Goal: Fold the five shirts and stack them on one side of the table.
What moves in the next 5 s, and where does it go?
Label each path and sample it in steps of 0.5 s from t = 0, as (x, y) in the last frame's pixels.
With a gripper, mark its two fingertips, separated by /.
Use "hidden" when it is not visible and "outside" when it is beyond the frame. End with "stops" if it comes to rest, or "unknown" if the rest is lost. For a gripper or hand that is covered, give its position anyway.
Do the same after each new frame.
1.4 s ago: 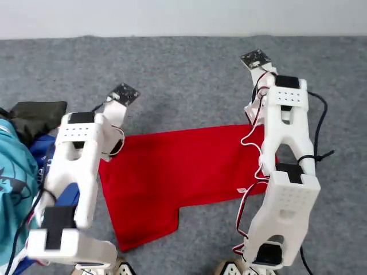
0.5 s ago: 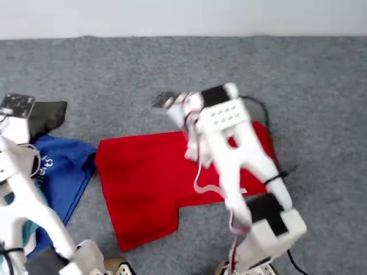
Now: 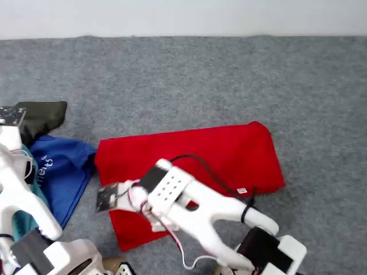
red shirt: (178, 175) (179, 176) (180, 177) (182, 177) (185, 174) (189, 171) stops
right gripper: (165, 226)/(170, 213) (153, 232)/(156, 223) (140, 238)/(143, 233) (134, 234)/(137, 231) (139, 213)/(141, 210) (144, 193)/(146, 189) (149, 170)/(151, 167) (139, 184)/(142, 178) (139, 184)/(142, 180) (146, 165)/(148, 162) (144, 174)/(146, 171)

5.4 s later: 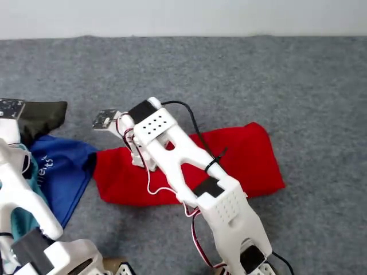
left gripper: (24, 179)/(30, 178) (24, 183)/(30, 182) (43, 179)/(49, 178) (118, 160)/(123, 156) (121, 164)/(126, 161) (121, 164)/(126, 161) (118, 161)/(123, 158) (114, 157)/(119, 154) (119, 163)/(124, 159) (107, 150)/(112, 146) (57, 160)/(64, 159)
right gripper: (147, 166)/(149, 162) (201, 144)/(204, 141) (244, 135)/(248, 132) (260, 133)/(264, 131) (250, 130)/(254, 128) (270, 130)/(274, 127) (270, 120)/(274, 118) (251, 128)/(255, 125) (274, 134)/(278, 132) (281, 110)/(285, 108) (257, 146)/(266, 141)

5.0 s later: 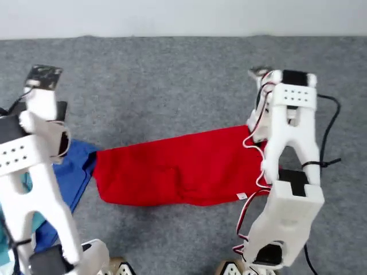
red shirt: (194, 168) (194, 168) (208, 168) (231, 167) (242, 166) (227, 167) (200, 166) (199, 167) stops
left gripper: (57, 160)/(64, 159) (47, 165)/(53, 164) (43, 167)/(49, 166) (43, 167)/(49, 166) (43, 167)/(49, 166) (41, 167)/(48, 166) (38, 163)/(45, 162) (38, 163)/(45, 162) (37, 166)/(43, 165) (41, 186)/(48, 186) (42, 188)/(49, 187)
right gripper: (257, 146)/(266, 141) (252, 155)/(267, 147) (268, 159)/(281, 152) (298, 159)/(304, 156) (308, 151)/(313, 148) (266, 143)/(270, 140) (200, 148)/(204, 145) (176, 153)/(183, 146) (216, 140)/(222, 136) (194, 166)/(198, 162) (195, 161)/(199, 157)

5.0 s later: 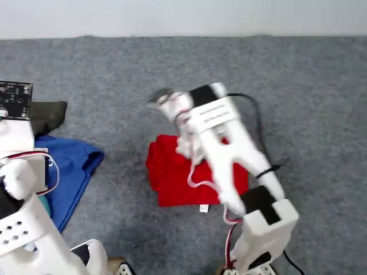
right gripper: (196, 161)/(200, 157) (204, 164)/(208, 161) (201, 168)/(205, 165) (179, 197)/(183, 193) (171, 195)/(174, 191) (171, 209)/(174, 205) (165, 188)/(168, 184) (168, 149)/(172, 145) (163, 135)/(167, 131) (160, 138)/(164, 134) (158, 143)/(161, 139)

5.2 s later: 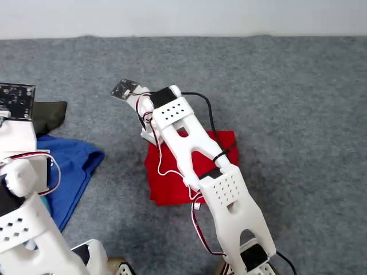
red shirt: (193, 168) (194, 168) (195, 168) (195, 168) (195, 168) (195, 168) (195, 169) (196, 170) (200, 168) (219, 155) (237, 142)
left gripper: (44, 189)/(50, 188) (44, 189)/(50, 188) (53, 184)/(60, 183) (68, 176)/(75, 174) (84, 168)/(90, 166) (71, 167)/(78, 165) (59, 169)/(65, 167) (58, 169)/(64, 168) (57, 169)/(63, 167) (55, 167)/(62, 165) (54, 165)/(60, 164)
right gripper: (157, 144)/(160, 140) (161, 137)/(165, 133) (177, 134)/(181, 131) (200, 136)/(204, 133) (224, 137)/(228, 134) (231, 148)/(242, 142) (228, 164)/(243, 156) (225, 178)/(240, 170) (226, 186)/(241, 177) (244, 164)/(255, 157) (263, 141)/(269, 137)

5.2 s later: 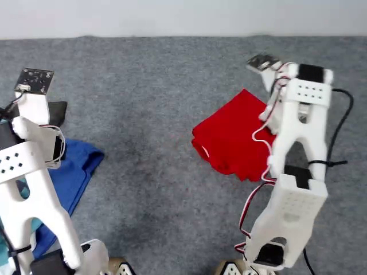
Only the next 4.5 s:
left gripper: (53, 164)/(60, 163) (53, 164)/(60, 163) (53, 164)/(60, 163) (56, 164)/(63, 162) (64, 162)/(71, 161) stops
right gripper: (270, 132)/(275, 129) (260, 143)/(267, 139) (250, 154)/(259, 148) (248, 161)/(258, 154) (241, 169)/(253, 160) (239, 163)/(250, 155) (247, 141)/(261, 144) (245, 137)/(270, 154) (243, 140)/(270, 160) (246, 138)/(266, 152)

